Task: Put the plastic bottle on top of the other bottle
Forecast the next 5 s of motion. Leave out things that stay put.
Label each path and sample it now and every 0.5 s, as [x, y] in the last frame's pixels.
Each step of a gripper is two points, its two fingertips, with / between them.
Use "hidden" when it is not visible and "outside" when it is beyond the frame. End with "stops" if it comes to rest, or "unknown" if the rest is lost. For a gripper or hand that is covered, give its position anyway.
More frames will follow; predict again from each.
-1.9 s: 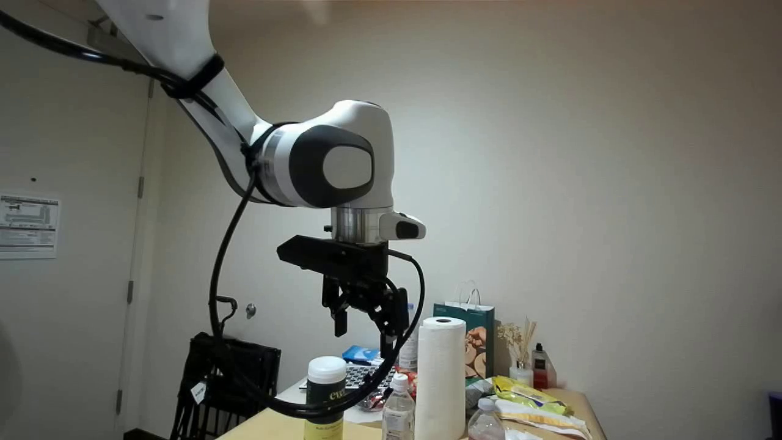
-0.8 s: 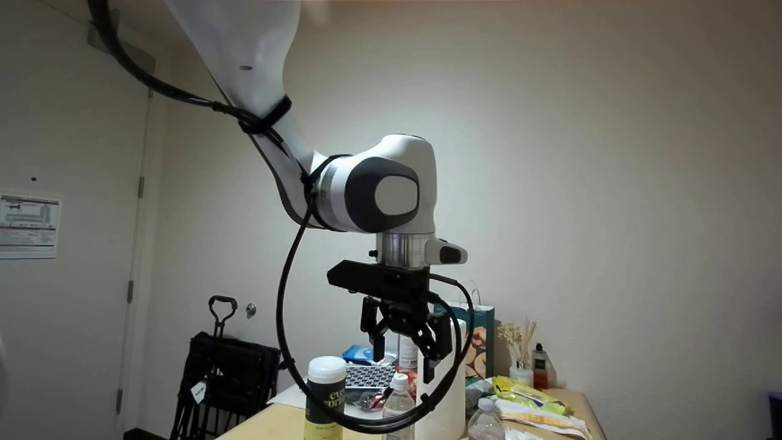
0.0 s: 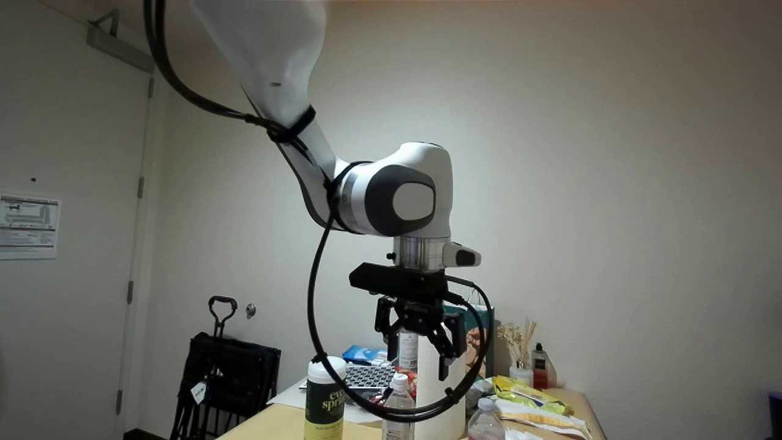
clear plastic bottle with red label: [486, 439] [486, 439] [486, 439] [486, 439] [486, 439] [486, 439] [486, 439] [486, 439] [480, 418] [465, 361] [450, 310]
gripper: [442, 378]/[395, 361] [459, 383]/[411, 367] [461, 383]/[414, 367] [484, 384]/[438, 372] [498, 389]/[452, 378] [505, 405]/[459, 392] [507, 420]/[473, 409] [499, 421]/[483, 416] [494, 403]/[478, 398] [473, 318]/[458, 316] [458, 272]/[443, 273]

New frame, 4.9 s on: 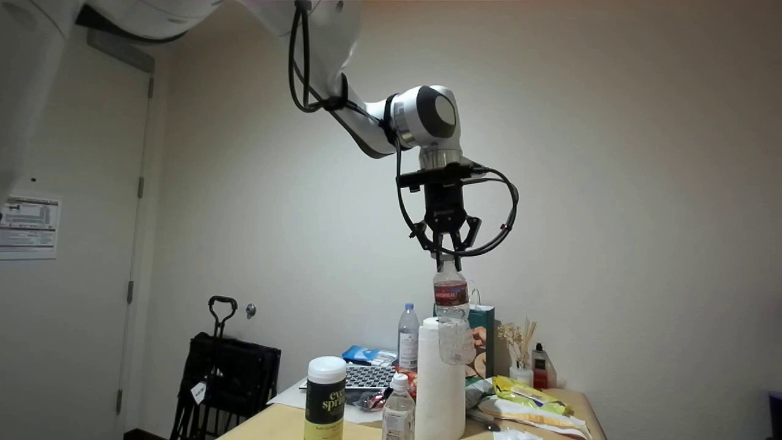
clear plastic bottle with red label: [453, 312] [429, 299] [404, 286] [382, 276] [365, 278] [348, 279] [334, 284] [326, 299] [317, 314] [316, 321] [320, 321]
gripper: [458, 272]/[443, 272] [450, 270]/[435, 271] [400, 245]/[387, 246] [390, 243]/[378, 244] [363, 243]/[350, 244] [346, 246]/[333, 246] [340, 252]/[327, 252] [324, 271]/[310, 271] [323, 283]/[309, 283] [324, 287]/[310, 287] [329, 287]/[315, 288]

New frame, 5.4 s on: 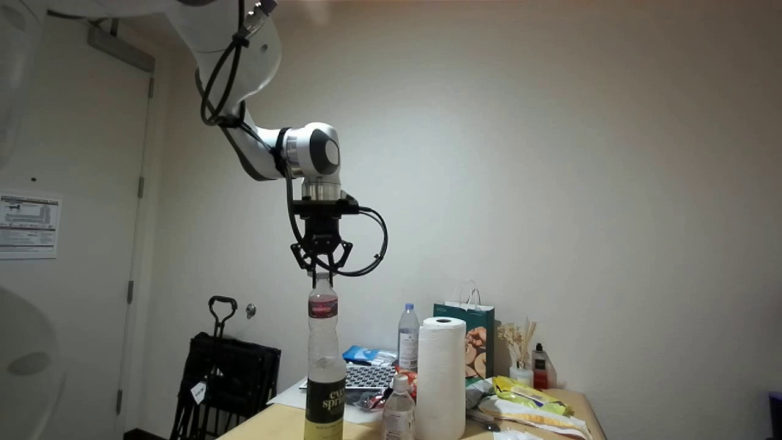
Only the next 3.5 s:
gripper: [330, 287]/[316, 288] [335, 287]/[321, 288] [338, 287]/[325, 288] [339, 287]/[322, 288] [347, 283]/[312, 284] [349, 280]/[311, 281] [350, 236]/[312, 240] [349, 219]/[312, 224]

